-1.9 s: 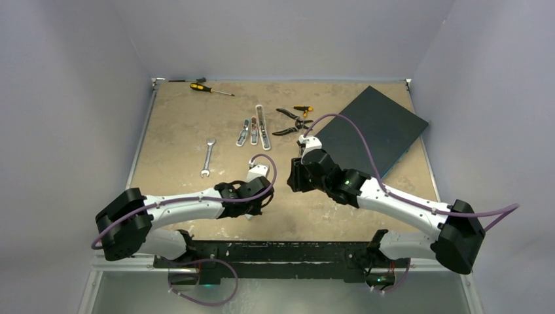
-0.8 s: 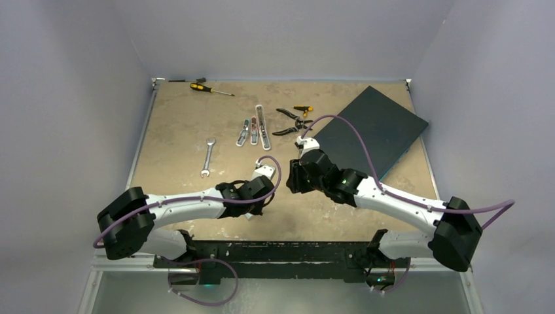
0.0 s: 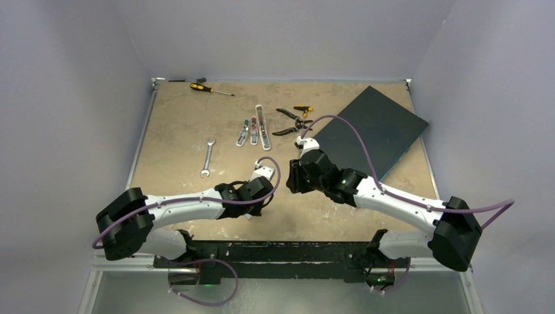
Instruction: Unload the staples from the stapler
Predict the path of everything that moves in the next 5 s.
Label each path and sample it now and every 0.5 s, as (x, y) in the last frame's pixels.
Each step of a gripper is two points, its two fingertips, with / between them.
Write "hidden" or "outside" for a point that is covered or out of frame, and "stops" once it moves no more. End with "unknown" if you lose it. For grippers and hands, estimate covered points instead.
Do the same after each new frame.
small white staple box: hidden hidden hidden (299, 182) (299, 182) (299, 182) (299, 182) (292, 186) (279, 197) (275, 201) (274, 202)
left gripper: (258, 208)/(253, 212) (259, 200)/(253, 203) (246, 195)/(239, 199) (239, 193)/(229, 198) (239, 191)/(229, 197) (240, 189)/(229, 195) (239, 189)/(228, 195) (237, 188)/(226, 195) (231, 187)/(222, 196) (235, 192)/(225, 202) (241, 200)/(231, 209)
right gripper: (288, 185)/(295, 193) (288, 185)/(295, 193) (280, 184)/(292, 189) (282, 179)/(302, 180) (282, 178)/(305, 182) (283, 179)/(305, 182) (286, 179)/(305, 182) (283, 186)/(298, 185) (268, 190)/(282, 199) (267, 192)/(283, 199) (272, 194)/(290, 192)

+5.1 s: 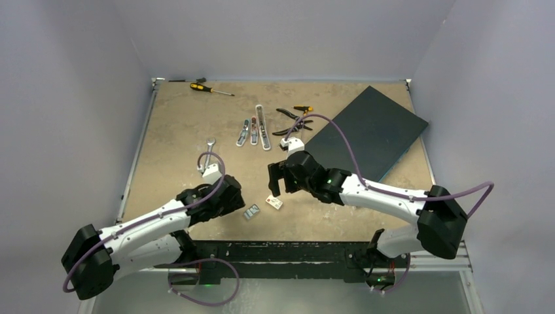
left gripper: (243, 201)/(232, 211) (252, 202)/(241, 212) (260, 204)/(251, 214) (256, 189)/(253, 203) (247, 181)/(250, 207) (252, 185)/(254, 214) (260, 186)/(261, 217) (268, 188)/(269, 219) (273, 193)/(274, 225) (278, 199)/(279, 230) (281, 202)/(281, 234)
right gripper: (273, 194)/(291, 191) (280, 191)/(299, 190) (287, 192)/(306, 191) (290, 193)/(309, 192) (290, 196)/(310, 195) stops

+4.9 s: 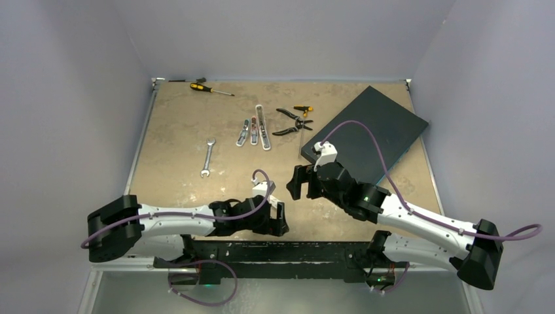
left gripper: (282, 203)/(283, 234) (278, 200)/(276, 232) (274, 196)/(270, 229) (265, 189)/(263, 229) (257, 185)/(257, 229) (261, 188)/(256, 232) (258, 187)/(254, 232) (258, 188)/(253, 232) (255, 186)/(253, 228) (251, 182)/(252, 220) (246, 177)/(251, 213)
right gripper: (293, 199)/(312, 197) (294, 198)/(313, 197) (294, 198)/(313, 197) (294, 199)/(313, 196) (293, 200)/(312, 196) (291, 201)/(308, 198) (280, 202)/(292, 214) (274, 201)/(288, 216) (270, 201)/(287, 217) stops

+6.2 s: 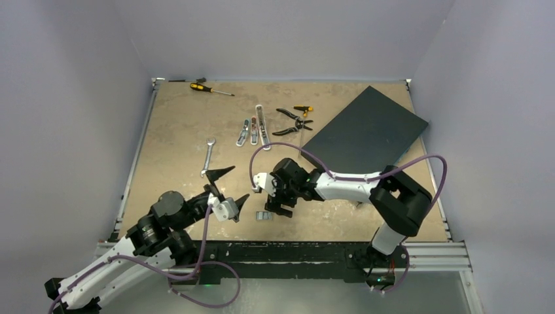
small white staple box: hidden hidden hidden (274, 202) hidden (276, 203) (283, 206) (289, 209) stops
left gripper: (235, 167)/(250, 194) (236, 167)/(251, 195) (238, 168)/(251, 195) (239, 168)/(252, 196) (240, 168)/(252, 196) (241, 170)/(253, 198) (249, 176)/(253, 213) (256, 182)/(253, 226) (260, 189)/(255, 232) (259, 189)/(254, 229) (257, 186)/(255, 223)
right gripper: (267, 207)/(290, 215) (269, 206)/(293, 214) (272, 206)/(296, 213) (274, 205)/(299, 213) (270, 202)/(293, 208) (271, 198)/(286, 207) (279, 200)/(292, 210) (285, 203)/(301, 214) (290, 197)/(310, 208) (291, 190)/(311, 203) (291, 188)/(311, 201)

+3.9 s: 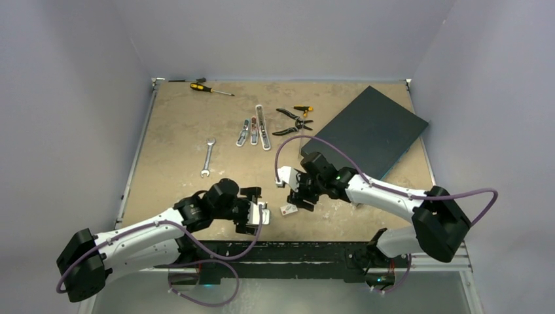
small grey staple tray: (265, 215) (265, 215) (265, 215) (265, 215) (265, 215) (265, 215) (265, 215) (265, 214) (265, 209) (263, 203) (262, 202)
left gripper: (260, 189)/(255, 232) (259, 189)/(254, 231) (257, 187)/(255, 224) (256, 185)/(256, 219) (259, 189)/(257, 219) (262, 198)/(260, 219) (264, 205)/(262, 219) (264, 205)/(261, 218) (263, 201)/(260, 214) (261, 195)/(259, 207) (260, 194)/(258, 206)
right gripper: (290, 199)/(310, 210) (290, 191)/(311, 203) (291, 188)/(311, 201) (292, 185)/(312, 198) (293, 180)/(313, 195) (296, 175)/(315, 190) (297, 172)/(315, 188) (295, 176)/(314, 192) (293, 184)/(314, 198) (293, 195)/(313, 206) (295, 202)/(312, 211)

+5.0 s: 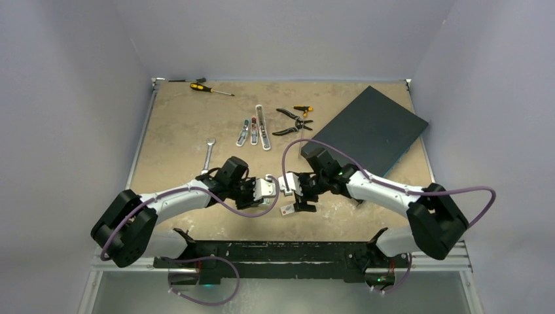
small grey staple tray: (262, 202) (262, 202) (262, 202) (262, 202) (262, 196) (266, 191) (268, 187) (270, 185) stops
small white staple box: (289, 209) (289, 209) (289, 209) (289, 209) (287, 197) (286, 187) (285, 183) stops
left gripper: (260, 194)/(258, 206) (260, 194)/(258, 206) (260, 194)/(258, 206) (260, 194)/(258, 206) (260, 189)/(258, 200) (263, 184)/(261, 196) (264, 181)/(263, 193) (266, 179)/(264, 191) stops
right gripper: (295, 202)/(312, 211) (292, 203)/(301, 215) (291, 203)/(298, 215) (290, 202)/(297, 213) (290, 190)/(295, 200) (288, 181)/(293, 190) (288, 177)/(293, 186) (291, 172)/(297, 181) (295, 161)/(306, 171) (295, 167)/(306, 175) (295, 174)/(305, 179)

